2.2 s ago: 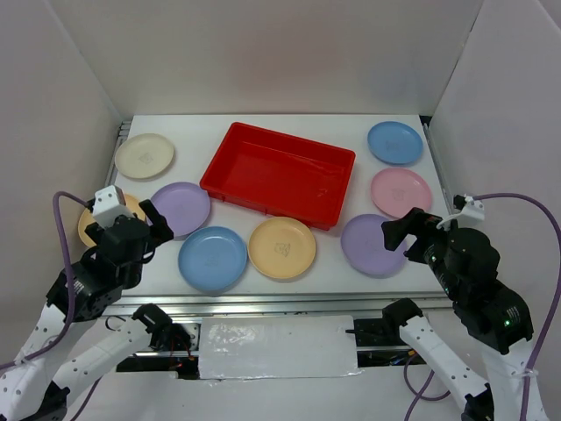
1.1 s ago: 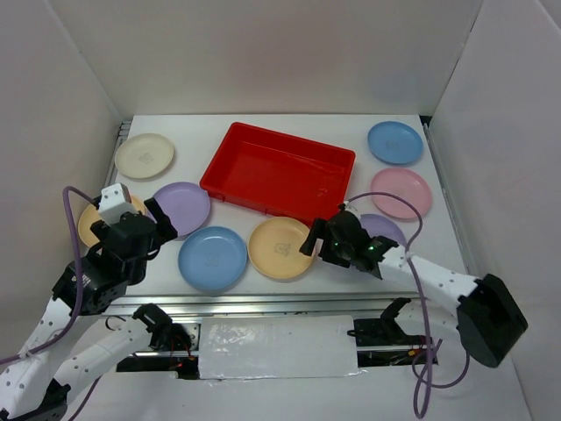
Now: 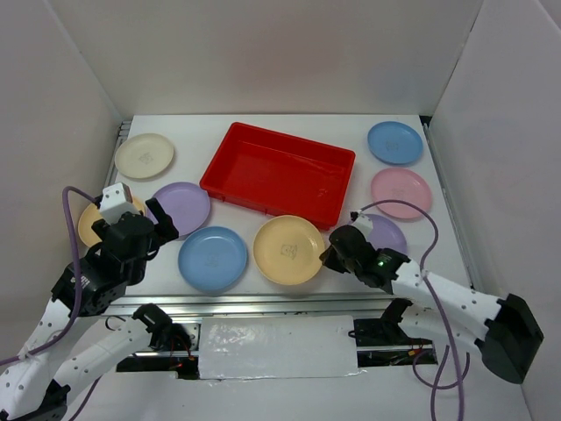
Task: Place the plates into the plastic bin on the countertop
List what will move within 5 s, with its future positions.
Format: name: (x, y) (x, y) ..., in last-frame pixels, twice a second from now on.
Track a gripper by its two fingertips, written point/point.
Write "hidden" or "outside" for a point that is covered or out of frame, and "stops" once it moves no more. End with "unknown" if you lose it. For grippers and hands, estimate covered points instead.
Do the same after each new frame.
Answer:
yellow plate: (288, 250) (292, 201) (290, 170) (288, 184) stops
blue plate: (212, 259) (212, 259) (212, 259) (212, 259) (212, 259) (215, 254) (221, 240) (249, 197) (289, 174) (290, 182) (289, 182)
robot's left gripper: (136, 229)/(169, 216) (136, 229)/(169, 216) (137, 229)/(170, 216) (142, 229)/(175, 217) (162, 283)/(185, 263) (182, 271)/(187, 266) (189, 260)/(189, 260) (217, 206)/(217, 206) (258, 173)/(258, 173) (246, 179)/(273, 173) (223, 189)/(254, 184)
robot's right gripper: (322, 256)/(322, 256) (329, 196)/(329, 196) (316, 180)/(320, 182) (270, 193)/(299, 196) (284, 236)/(311, 234) (301, 239)/(328, 237) (324, 227)/(350, 238) (379, 220)/(394, 246) (392, 225)/(407, 252) (395, 229)/(411, 257) (390, 243)/(403, 270)

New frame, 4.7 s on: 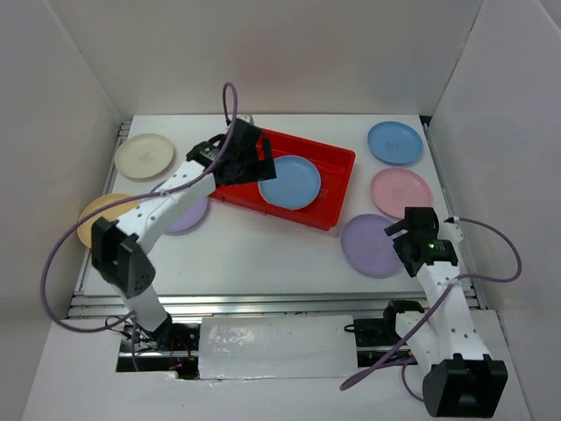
purple plate: (374, 245) (372, 242) (370, 239) (375, 218) (316, 187) (288, 169) (288, 176) (289, 181) (289, 181) (293, 179) (295, 178)
purple plate: (176, 204) (176, 204) (176, 204) (176, 204) (176, 204) (176, 204) (176, 204) (176, 204) (176, 204) (186, 206) (201, 194)
robot's left gripper: (241, 179)/(271, 174) (217, 196)/(248, 192) (210, 202)/(240, 197) (201, 200)/(232, 194) (169, 208)/(197, 193) (159, 221)/(185, 204) (159, 233)/(183, 215) (161, 248)/(178, 224) (165, 239)/(175, 217) (170, 226)/(170, 226) (170, 243)/(170, 243)
robot's right gripper: (394, 235)/(409, 263) (385, 247)/(397, 272) (384, 261)/(384, 262) (394, 245)/(394, 245) (345, 205)/(345, 205) (311, 181)/(311, 181) (304, 168)/(328, 181) (299, 184)/(322, 188) (307, 208)/(327, 208) (317, 207)/(338, 207) (320, 208)/(340, 207)

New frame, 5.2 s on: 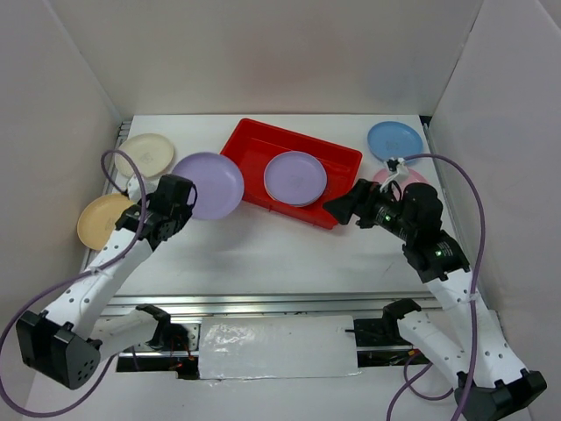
purple plate: (207, 186) (296, 156) (295, 176) stops
pink plate: (401, 191) (401, 191) (401, 191) (401, 191) (401, 191) (397, 188) (356, 159) (312, 146) (299, 169) (295, 175) (295, 175)
robot's left gripper: (183, 211)/(183, 211) (269, 164)/(269, 164) (253, 178)/(278, 171) (219, 197)/(249, 193) (189, 203)/(220, 199) (174, 203)/(205, 197) (146, 217)/(175, 202) (144, 228)/(168, 208) (142, 238)/(166, 217) (127, 247)/(138, 217) (125, 260)/(124, 231)
robot's right gripper: (325, 203)/(346, 204) (377, 186)/(399, 204) (405, 197)/(420, 222) (412, 202)/(419, 229) (410, 207)/(414, 220) (410, 212)/(411, 213) (406, 176)/(406, 177) (315, 182)/(315, 182) (310, 167)/(330, 180) (319, 167)/(340, 178) (301, 218)/(319, 224)

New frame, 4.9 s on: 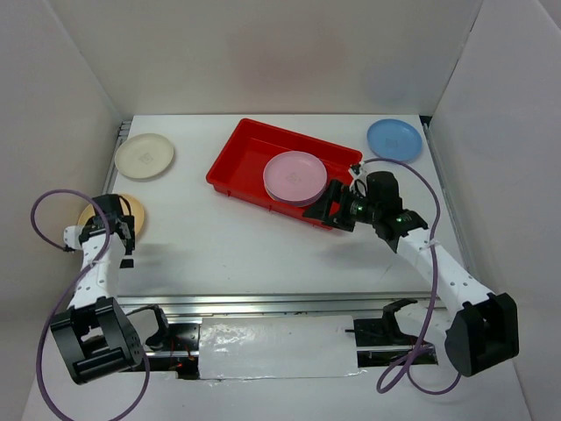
yellow plate: (110, 222) (111, 221) (120, 212) (164, 209) (233, 190) (293, 173) stops
cream plate: (144, 155) (144, 155) (144, 155) (144, 155) (144, 155) (144, 155) (144, 155) (144, 155) (150, 153) (161, 120) (250, 145)
robot's left gripper: (126, 259)/(126, 230) (124, 259)/(123, 232) (120, 240)/(120, 240) (148, 221)/(148, 221) (256, 158)/(256, 158) (252, 166)/(276, 159) (143, 177)/(155, 151) (137, 191)/(142, 167) (139, 182)/(142, 168) (138, 172)/(138, 172) (232, 136)/(232, 136)
robot's right gripper: (303, 213)/(321, 221) (298, 226)/(315, 230) (296, 228)/(314, 232) (302, 215)/(321, 219) (348, 192)/(369, 206) (355, 193)/(376, 208) (347, 201)/(366, 214) (324, 215)/(342, 221) (320, 217)/(337, 222) (324, 213)/(343, 217) (347, 198)/(368, 210)

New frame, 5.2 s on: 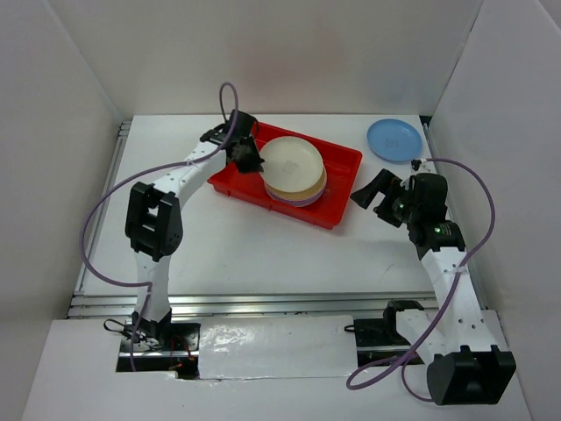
blue plate: (394, 140) (394, 140) (394, 140) (394, 140) (394, 140) (383, 118) (366, 82) (312, 129) (294, 160) (295, 171) (295, 171)
robot's left gripper: (259, 168)/(259, 168) (250, 175)/(274, 166) (212, 188)/(242, 184) (172, 224)/(204, 224) (166, 226)/(198, 223) (163, 225)/(195, 221) (152, 224)/(183, 217) (144, 226)/(175, 217) (144, 227)/(175, 218) (141, 219)/(174, 208) (118, 197)/(152, 181)
robot's right gripper: (352, 195)/(374, 208) (353, 199)/(376, 212) (377, 179)/(388, 203) (395, 142)/(397, 166) (397, 154)/(398, 168) (397, 164)/(397, 164) (408, 104)/(408, 105) (317, 167)/(318, 167) (316, 169)/(325, 175) (350, 132)/(380, 144) (419, 201)/(452, 211)

